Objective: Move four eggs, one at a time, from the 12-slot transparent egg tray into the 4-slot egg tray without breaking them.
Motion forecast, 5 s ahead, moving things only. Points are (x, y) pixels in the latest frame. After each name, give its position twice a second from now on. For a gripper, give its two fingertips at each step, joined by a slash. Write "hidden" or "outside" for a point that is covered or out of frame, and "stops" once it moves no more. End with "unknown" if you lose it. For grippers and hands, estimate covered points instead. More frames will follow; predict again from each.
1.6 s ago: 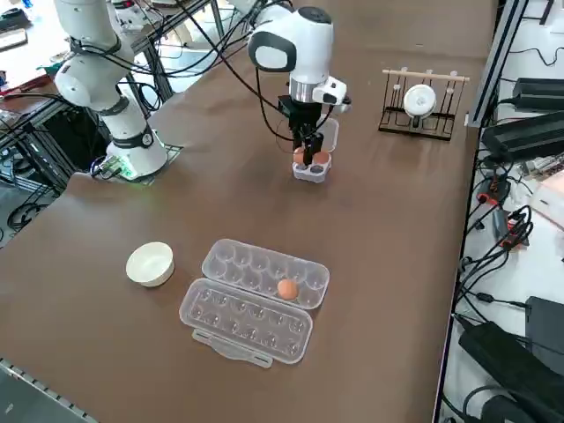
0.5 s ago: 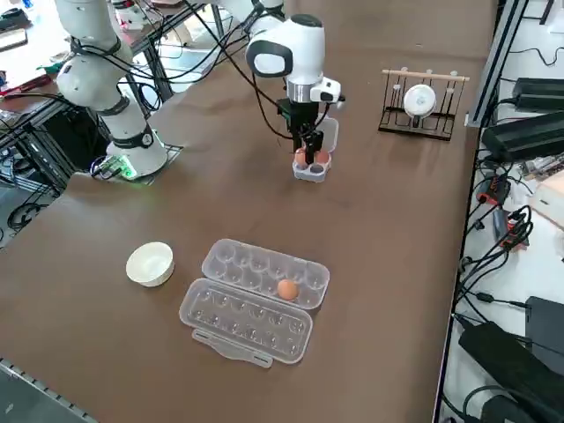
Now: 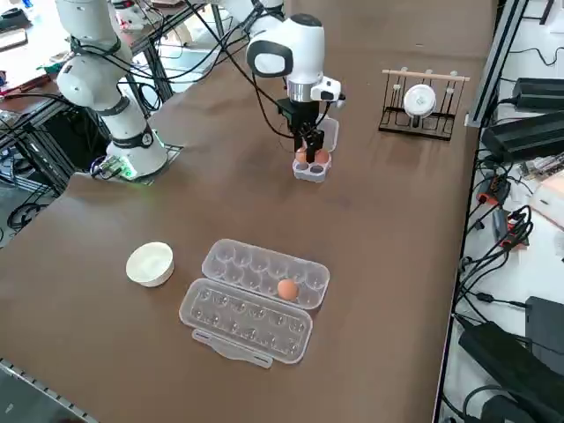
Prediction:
gripper: (310, 162)/(300, 153) (308, 164)/(298, 155) (309, 167)/(295, 152) (310, 166)/(296, 150) (306, 179)/(293, 161) (302, 211)/(279, 194) (303, 243)/(271, 229) (295, 275)/(261, 263) (306, 286)/(270, 276) (307, 289)/(272, 279) (307, 292)/(273, 282)

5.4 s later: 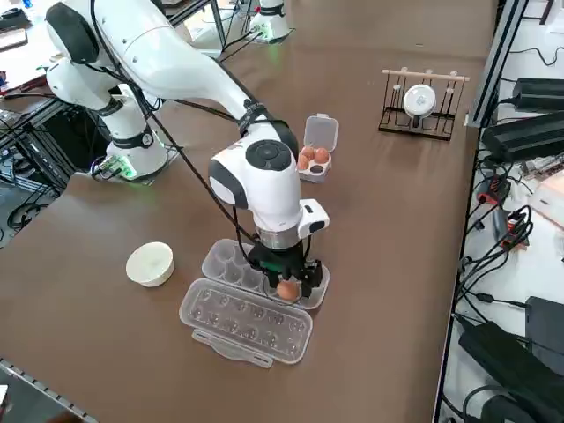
brown egg: (287, 289) (288, 286) (288, 284) (288, 281) (294, 242) (299, 202) (302, 175) (307, 163) (313, 154) stops
gripper: (306, 295)/(275, 285) (299, 296)/(276, 288) (298, 296)/(277, 288) (299, 286)/(278, 278) (302, 245)/(280, 235) (307, 207)/(291, 195) (308, 179)/(297, 166) (312, 166)/(304, 153) (316, 158)/(311, 145) stops

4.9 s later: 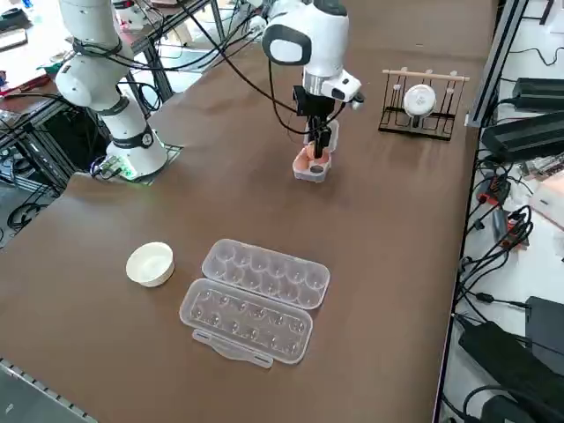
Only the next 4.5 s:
brown egg: (315, 152) (315, 157) (315, 161) stops
gripper: (317, 156)/(312, 144) (319, 161)/(314, 149) (318, 166)/(314, 155) (319, 169)/(313, 151) (324, 162)/(318, 142) (321, 131)/(324, 111) (310, 85)/(321, 67) (300, 63)/(316, 45) (285, 58)/(301, 39) (277, 60)/(292, 41)

